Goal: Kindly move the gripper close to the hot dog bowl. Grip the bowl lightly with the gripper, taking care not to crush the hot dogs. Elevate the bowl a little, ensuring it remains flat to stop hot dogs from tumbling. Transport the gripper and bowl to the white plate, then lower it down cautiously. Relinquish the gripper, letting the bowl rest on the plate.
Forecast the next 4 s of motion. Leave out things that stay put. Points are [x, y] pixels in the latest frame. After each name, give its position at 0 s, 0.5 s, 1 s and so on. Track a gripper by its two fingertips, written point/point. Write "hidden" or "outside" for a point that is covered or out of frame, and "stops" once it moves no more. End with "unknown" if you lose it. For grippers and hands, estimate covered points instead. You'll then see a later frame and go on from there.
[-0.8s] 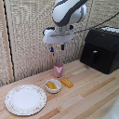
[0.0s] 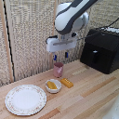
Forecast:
small white bowl: [53, 86] [53, 86] [53, 86] [53, 86] [54, 86] [53, 84] [53, 75] [47, 67] [34, 74]
yellow hot dog bun: [52, 85] [52, 85] [52, 85] [51, 85] [51, 85] [51, 82] [51, 74] [45, 66] [33, 73]
gripper: [66, 57]/[56, 59] [66, 65]/[57, 68] [67, 75]/[57, 77] [66, 80]/[56, 83] [63, 83]/[58, 84] [62, 83]/[60, 84] [61, 72]/[60, 72] [55, 65]/[54, 65] [43, 71]/[42, 71]

